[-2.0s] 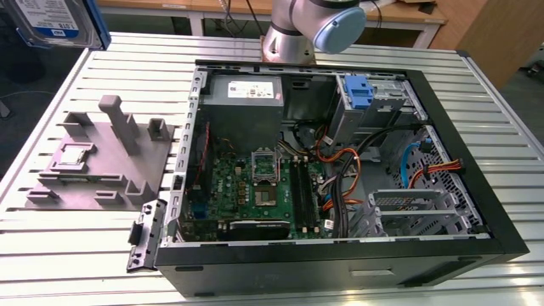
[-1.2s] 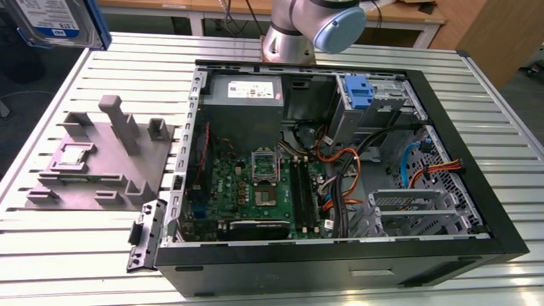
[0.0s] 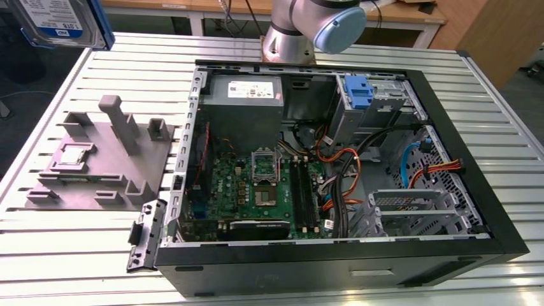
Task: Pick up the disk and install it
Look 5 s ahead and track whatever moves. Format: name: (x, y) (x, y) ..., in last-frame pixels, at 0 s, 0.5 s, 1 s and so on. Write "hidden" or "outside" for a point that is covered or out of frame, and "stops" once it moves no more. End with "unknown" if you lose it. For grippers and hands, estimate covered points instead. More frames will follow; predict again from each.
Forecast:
hard drive in blue caddy: (60, 19) (60, 19) (61, 19) (64, 19) (68, 19) (70, 19) (71, 19) (68, 22) (71, 24) (77, 25) (90, 25)

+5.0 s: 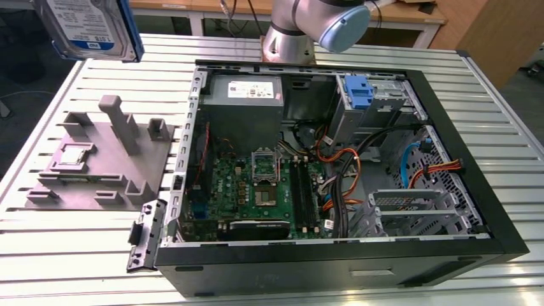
hard drive in blue caddy: (90, 25) (101, 25) (112, 25) (121, 26) (125, 26) (126, 26) (128, 26) (130, 26) stops

